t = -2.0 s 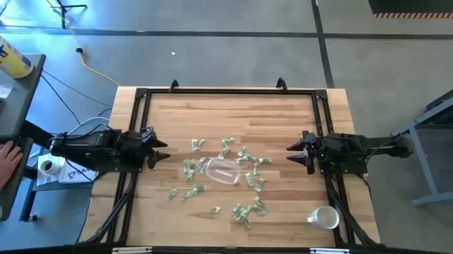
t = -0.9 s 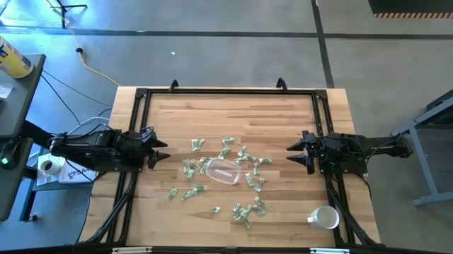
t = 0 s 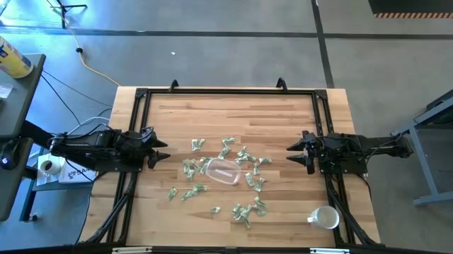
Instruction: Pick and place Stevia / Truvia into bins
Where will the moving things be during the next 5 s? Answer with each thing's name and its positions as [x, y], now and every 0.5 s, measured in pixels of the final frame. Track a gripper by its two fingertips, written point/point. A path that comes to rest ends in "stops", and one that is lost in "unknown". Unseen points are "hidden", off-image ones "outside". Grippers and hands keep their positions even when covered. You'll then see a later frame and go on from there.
robot's left gripper: [167, 146]/[170, 156] [175, 142]/[175, 145] [174, 135]/[175, 139] [174, 136]/[175, 140] [174, 137]/[176, 141] [174, 137]/[176, 141] [175, 138]/[175, 139] [179, 127]/[174, 127] [190, 143]/[188, 143] [189, 147]/[189, 148] [189, 148]/[189, 150]
robot's right gripper: [286, 158]/[286, 150] [286, 146]/[288, 137] [286, 142]/[289, 133] [286, 143]/[288, 134] [286, 143]/[288, 134] [286, 143]/[288, 134] [285, 139]/[288, 130] [312, 114]/[307, 110] [278, 138]/[279, 134] [270, 159]/[271, 152] [264, 165]/[264, 159]

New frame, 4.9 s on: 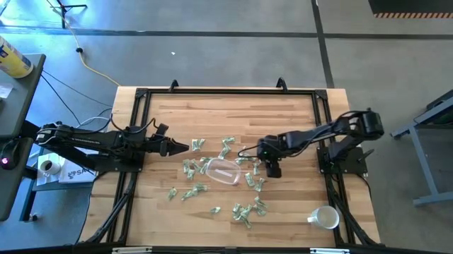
green sweetener packet: [172, 193] [172, 193] [172, 193] [172, 193] [172, 193] hidden hidden hidden hidden hidden [220, 174]
robot's left gripper: [189, 148]/[189, 149] [188, 148]/[189, 150] [188, 145]/[190, 148] [182, 162]/[185, 165] [161, 179]/[168, 184] [166, 196]/[177, 202] [166, 193]/[173, 197] [180, 182]/[182, 183] [217, 167]/[217, 169] [211, 165]/[213, 173] [195, 137]/[201, 144]
robot's right gripper: [265, 166]/[264, 158] [257, 159]/[257, 159] [225, 167]/[225, 166] [230, 165]/[229, 156] [261, 156]/[262, 145] [263, 159]/[264, 148] [264, 158]/[265, 147] [264, 146]/[268, 134] [268, 148]/[272, 137] [272, 149]/[277, 137] [270, 141]/[275, 131]

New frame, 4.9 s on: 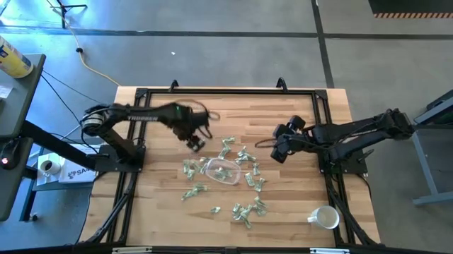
robot's left gripper: [186, 138]/[194, 145] [197, 146]/[199, 155] [190, 144]/[197, 148] [190, 143]/[197, 146] [186, 143]/[187, 144] [219, 158]/[220, 159] [217, 168]/[219, 174] [198, 157]/[203, 165] [182, 144]/[185, 149] [168, 137]/[171, 141] [184, 138]/[185, 139]
robot's right gripper: [272, 141]/[278, 131] [258, 152]/[261, 142] [257, 148]/[261, 138] [256, 148]/[261, 138] [257, 148]/[262, 138] [262, 146]/[267, 135] [259, 158]/[260, 147] [251, 163]/[252, 152] [249, 159]/[249, 155] [241, 149]/[241, 148] [226, 168]/[226, 168]

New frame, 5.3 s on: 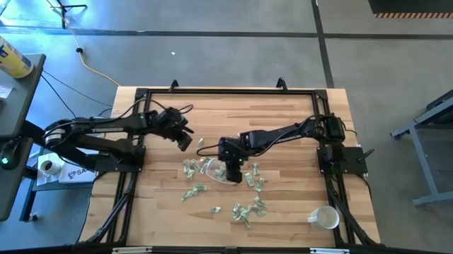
green sweetener packet: [201, 143] hidden hidden hidden hidden [225, 167] stops
green sweetener packet: hidden hidden hidden [242, 136] [242, 136] [242, 136] hidden hidden hidden hidden [231, 166]
robot's left gripper: [190, 138]/[193, 141] [194, 140]/[202, 146] [199, 142]/[204, 145] [224, 158]/[224, 160] [221, 164]/[224, 172] [206, 146]/[211, 157] [189, 140]/[192, 148] [188, 141]/[191, 148] [188, 137]/[192, 144] [174, 147]/[180, 151] [178, 163]/[185, 165]
robot's right gripper: [226, 173]/[227, 167] [240, 158]/[243, 146] [261, 152]/[267, 142] [272, 155]/[277, 144] [266, 170]/[266, 158] [248, 153]/[250, 142] [240, 143]/[241, 133] [244, 142]/[245, 135] [240, 143]/[240, 142] [231, 167]/[231, 166] [235, 164]/[235, 151]

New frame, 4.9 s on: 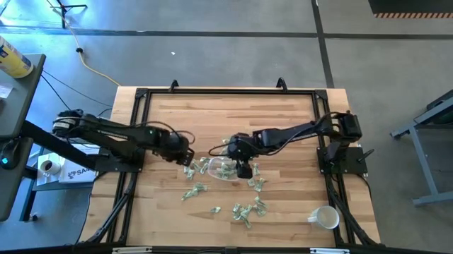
green sweetener packet: [186, 166] hidden hidden hidden hidden [219, 174] stops
robot's left gripper: [178, 160]/[185, 162] [181, 168]/[189, 169] [184, 161]/[184, 162] [221, 160]/[221, 161] [214, 167]/[216, 175] [197, 155]/[201, 165] [197, 153]/[200, 160] [197, 153]/[200, 159] [194, 152]/[197, 158] [183, 163]/[187, 168] [185, 167]/[188, 173]
robot's right gripper: [233, 168]/[233, 156] [240, 159]/[241, 145] [241, 151]/[242, 137] [262, 135]/[267, 122] [272, 169]/[269, 157] [260, 176]/[253, 165] [259, 173]/[253, 165] [261, 169]/[257, 164] [246, 158]/[246, 157] [231, 173]/[231, 171] [234, 163]/[231, 152]

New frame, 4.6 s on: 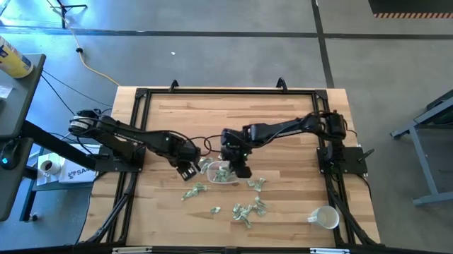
green sweetener packet: [259, 185] [259, 185] [259, 185] [259, 185] [259, 185] [259, 185] [259, 185] [258, 184] [254, 176] [242, 162] [234, 168]
robot's left gripper: [182, 164]/[186, 169] [185, 169]/[188, 175] [184, 169]/[193, 178] [186, 173]/[190, 178] [203, 164]/[203, 165] [219, 170]/[222, 176] [203, 162]/[209, 174] [192, 158]/[196, 167] [185, 152]/[188, 158] [193, 161]/[195, 163] [190, 161]/[191, 172]
robot's right gripper: [229, 172]/[228, 170] [238, 159]/[236, 148] [268, 152]/[268, 140] [269, 150]/[270, 137] [269, 143]/[272, 131] [275, 150]/[277, 137] [266, 182]/[262, 169] [261, 188]/[256, 177] [263, 176]/[263, 176] [239, 167]/[239, 167] [241, 169]/[239, 158]

